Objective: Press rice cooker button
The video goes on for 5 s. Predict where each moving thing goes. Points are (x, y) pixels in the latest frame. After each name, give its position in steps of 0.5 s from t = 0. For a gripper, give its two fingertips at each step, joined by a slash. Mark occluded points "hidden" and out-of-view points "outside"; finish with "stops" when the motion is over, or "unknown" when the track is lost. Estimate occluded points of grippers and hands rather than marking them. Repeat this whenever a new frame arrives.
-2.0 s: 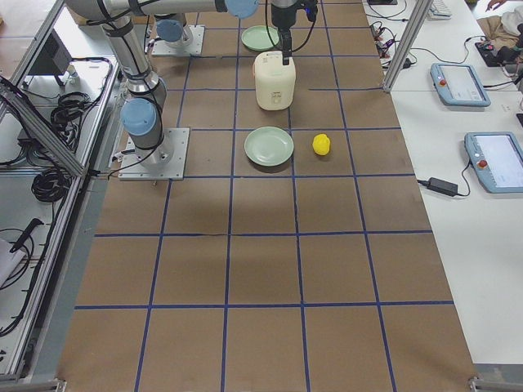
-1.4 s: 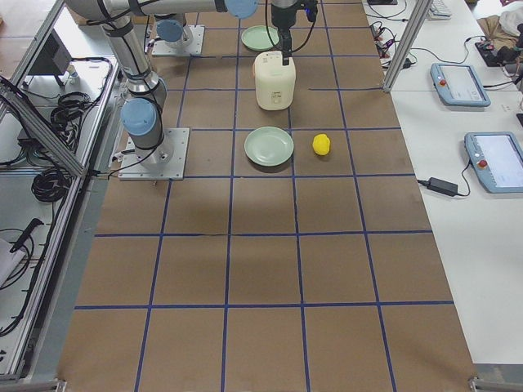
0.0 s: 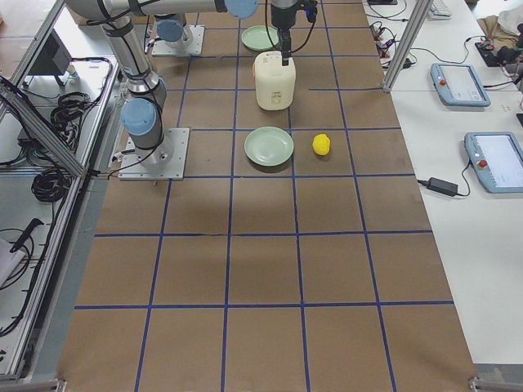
black robot gripper: (285, 65)/(285, 63) (285, 65)/(285, 63) (281, 63)/(281, 61) (278, 61)/(278, 58) (281, 61)/(281, 59) (283, 62)/(283, 60) (280, 66)/(280, 64) (279, 69)/(279, 67) (279, 70)/(279, 68) (279, 72)/(279, 70) (277, 74)/(277, 72)

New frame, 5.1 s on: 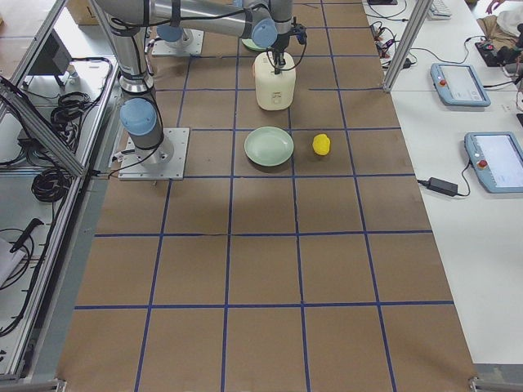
cream rice cooker: (275, 80) (275, 80) (274, 78) (274, 72) (274, 67) stops
black robot gripper: (277, 74)/(277, 73) (278, 69)/(278, 67) (281, 65)/(281, 63) (285, 62)/(285, 60) (290, 59)/(290, 57) (291, 63)/(291, 62) (292, 68)/(292, 66) stops

